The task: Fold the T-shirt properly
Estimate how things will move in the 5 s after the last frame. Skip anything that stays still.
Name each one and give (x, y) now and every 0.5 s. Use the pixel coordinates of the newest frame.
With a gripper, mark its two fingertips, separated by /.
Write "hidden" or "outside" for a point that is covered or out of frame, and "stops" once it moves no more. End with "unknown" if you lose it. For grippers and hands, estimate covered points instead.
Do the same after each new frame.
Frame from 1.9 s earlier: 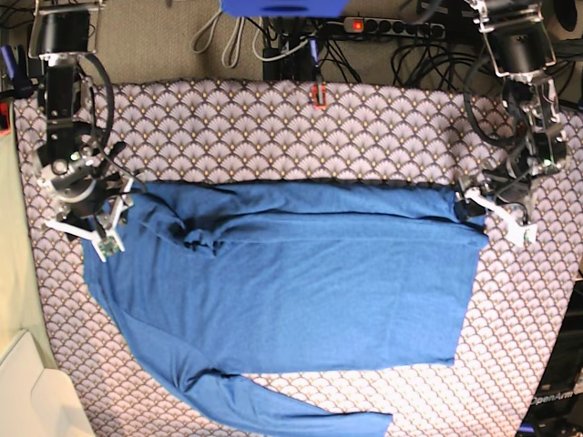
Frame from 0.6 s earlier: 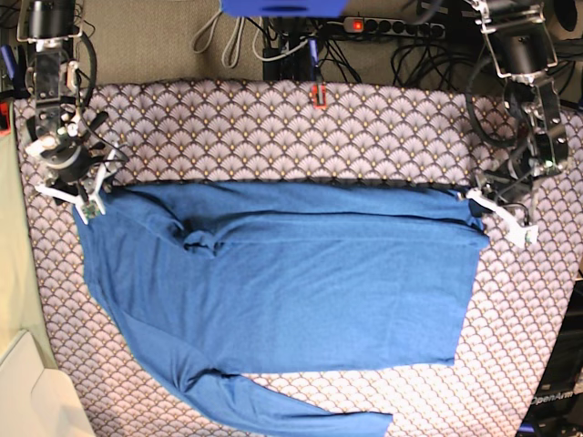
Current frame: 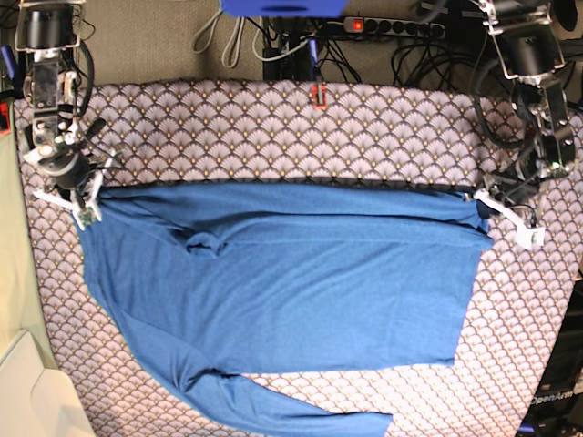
blue long-sleeved T-shirt: (275, 288) (275, 286) (275, 279) (276, 264) (278, 247) (280, 233) (279, 225) (279, 220) stops
robot's left gripper: (481, 215)/(479, 215) (482, 209)/(481, 210) (482, 197)/(480, 198) (480, 176)/(478, 176) (493, 147)/(491, 147) (484, 130)/(482, 130) (490, 123)/(488, 123) (489, 122)/(487, 122) (501, 122)/(478, 115) (543, 185)/(519, 182) (517, 264)/(493, 262)
robot's right gripper: (97, 198)/(95, 199) (90, 204)/(89, 205) (87, 181)/(85, 182) (77, 150)/(75, 151) (89, 130)/(88, 131) (88, 116)/(86, 117) (87, 108)/(86, 108) (87, 107)/(85, 108) (69, 102)/(50, 111) (47, 171)/(28, 178) (98, 261)/(79, 268)

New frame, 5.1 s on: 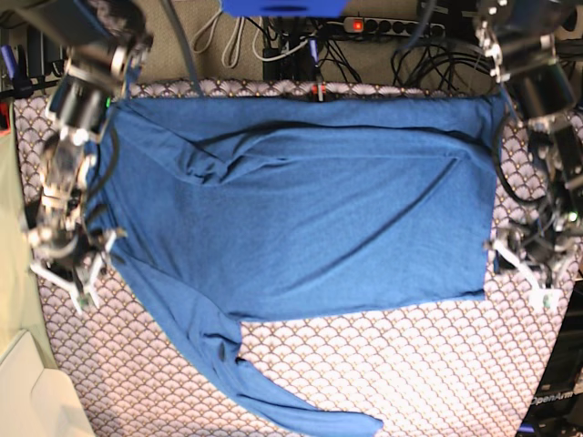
blue long-sleeved T-shirt: (279, 219) (279, 219) (279, 219) (279, 219) (279, 219) (279, 219) (279, 219) (279, 219) (278, 215) (277, 207) (272, 193)
robot's left gripper: (517, 274)/(493, 272) (493, 291)/(470, 291) (493, 290)/(470, 291) (487, 289)/(464, 290) (476, 289)/(454, 292) (488, 280)/(467, 287) (484, 283)/(464, 290) (474, 283)/(473, 283) (482, 290)/(481, 291) (482, 272)/(480, 272) (482, 242)/(480, 242)
robot's right gripper: (105, 272)/(86, 279) (150, 281)/(133, 288) (141, 288)/(123, 293) (140, 286)/(122, 290) (136, 287)/(135, 288) (135, 288)/(134, 288) (135, 287)/(134, 288) (135, 287)/(134, 288) (124, 289)/(122, 289) (115, 265)/(114, 265) (96, 243)/(95, 243)

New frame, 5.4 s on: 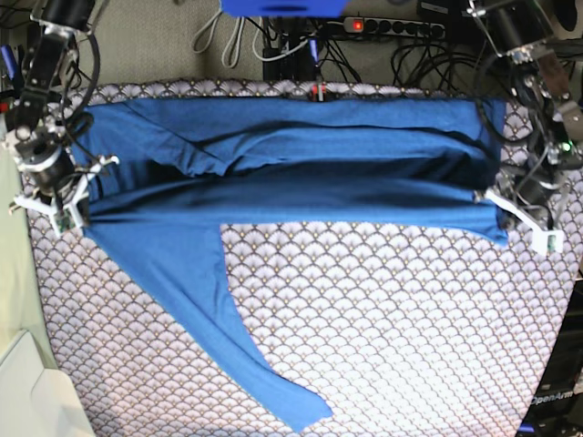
robot's left gripper: (500, 224)/(498, 224) (505, 194)/(504, 194) (505, 181)/(503, 180) (490, 177)/(488, 176) (502, 170)/(466, 164) (537, 182)/(500, 181) (543, 177)/(507, 178) (555, 173)/(520, 177) stops
robot's right gripper: (88, 221)/(86, 222) (81, 207)/(80, 207) (78, 205)/(77, 206) (84, 197)/(82, 197) (82, 203)/(80, 203) (82, 250)/(75, 253) (147, 289)/(125, 303) (186, 303)/(165, 313) (198, 321)/(176, 329) (194, 315)/(171, 319) (187, 313)/(164, 316)

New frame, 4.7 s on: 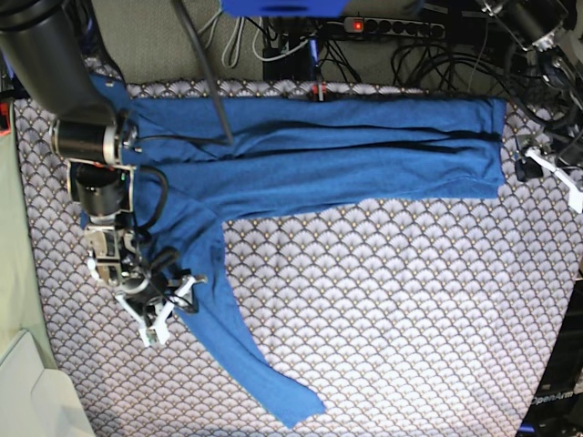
blue long-sleeved T-shirt: (265, 177) (265, 177) (265, 177) (266, 175) (268, 172) (270, 169) (270, 168) stops
robot's right gripper: (197, 309)/(174, 313) (196, 309)/(173, 312) (189, 304)/(181, 305) (187, 302)/(185, 302) (180, 304)/(179, 304) (195, 245)/(193, 245) (249, 196)/(247, 197) (300, 175)/(299, 177) (300, 160)/(298, 161) (329, 135)/(328, 136) (328, 129)/(327, 130)

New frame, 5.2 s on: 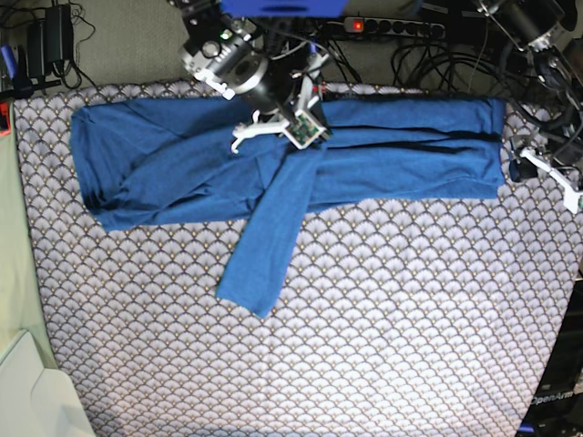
robot's left gripper: (549, 174)/(514, 177) (549, 174)/(514, 177) (508, 250)/(469, 244) (293, 317)/(255, 291) (242, 307)/(205, 291) (232, 292)/(195, 271) (234, 269)/(197, 249) (254, 274)/(216, 257) (245, 268)/(245, 268) (228, 267)/(227, 266) (326, 279)/(325, 279)
robot's right gripper: (328, 133)/(327, 135) (339, 111)/(323, 129) (277, 159)/(257, 174) (154, 183)/(132, 191) (110, 180)/(88, 184) (114, 179)/(92, 184) (113, 184)/(91, 188) (113, 184)/(91, 188) (113, 184)/(91, 189) (112, 191)/(90, 195) (123, 202)/(101, 207)

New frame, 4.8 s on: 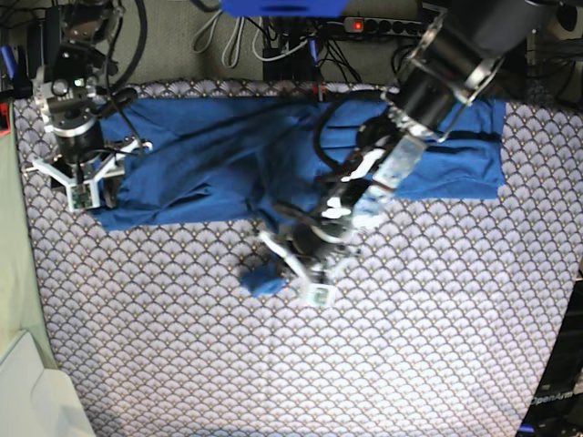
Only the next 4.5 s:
robot's left gripper: (279, 277)/(279, 277) (398, 252)/(397, 252) (475, 192)/(475, 192) (473, 161)/(472, 162) (490, 153)/(490, 154) (496, 141)/(483, 146) (513, 135)/(490, 147) (489, 147)/(465, 157) (502, 143)/(480, 155) (522, 141)/(500, 155)
robot's right gripper: (113, 201)/(91, 205) (140, 204)/(117, 210) (143, 199)/(120, 205) (143, 199)/(120, 205) (143, 199)/(120, 205) (151, 196)/(129, 204) (153, 196)/(131, 205) (153, 196)/(131, 205) (152, 198)/(130, 207) (152, 202)/(130, 210)

